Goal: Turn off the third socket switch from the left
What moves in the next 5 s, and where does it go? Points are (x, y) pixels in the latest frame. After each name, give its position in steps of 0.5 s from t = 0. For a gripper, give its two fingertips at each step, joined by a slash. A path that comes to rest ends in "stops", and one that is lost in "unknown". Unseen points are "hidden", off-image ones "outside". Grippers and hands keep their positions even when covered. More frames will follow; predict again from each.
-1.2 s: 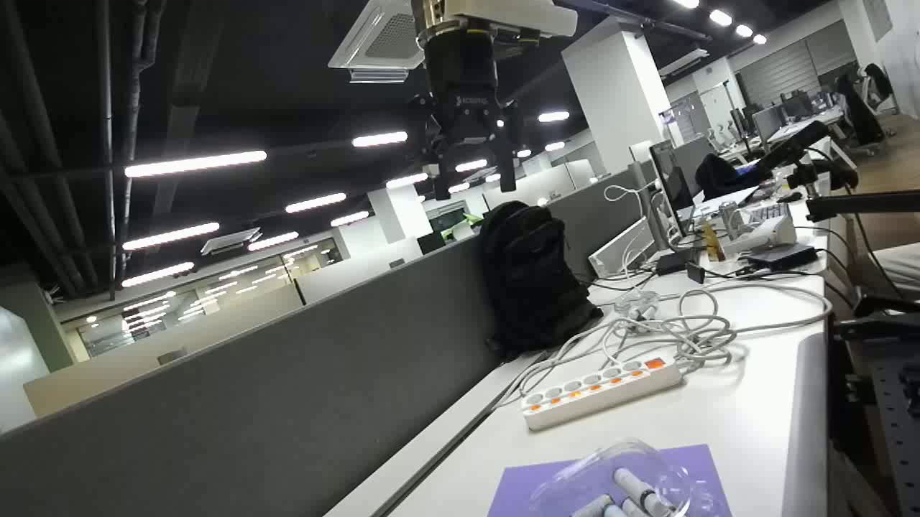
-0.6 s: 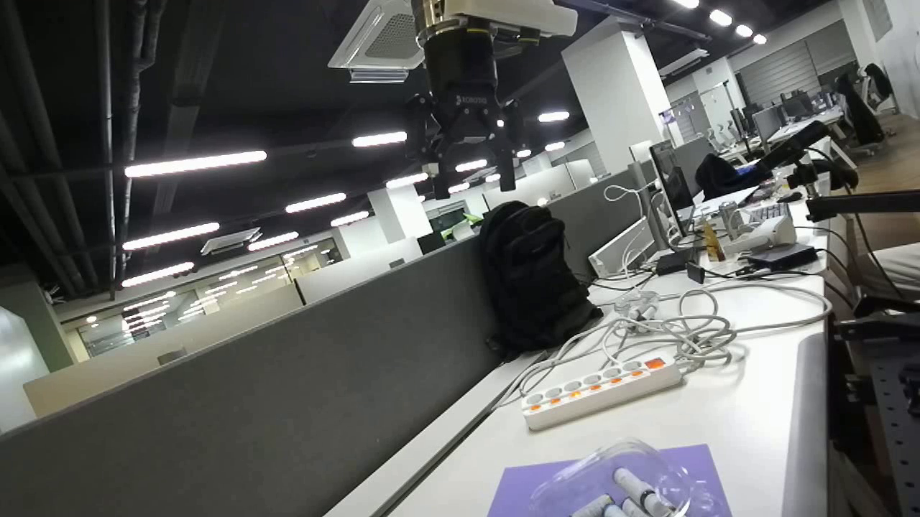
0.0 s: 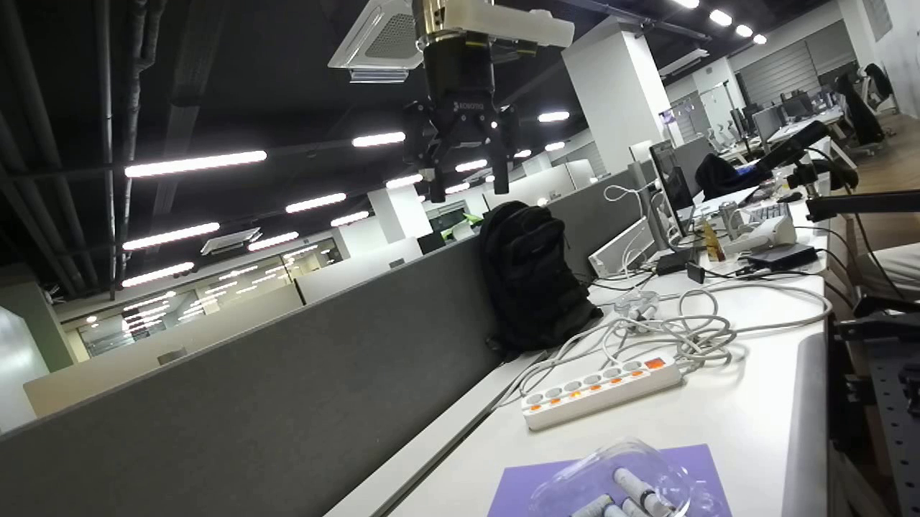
black two-finger gripper: (437, 201)/(502, 192) (464, 241)/(515, 231) (491, 281)/(529, 269) (510, 311)/(537, 297) (526, 333)/(541, 318) (542, 344)/(547, 328) (549, 346)/(549, 330) (567, 356)/(561, 341) (576, 370)/(571, 360) (575, 380)/(572, 376) (576, 386)/(573, 383)

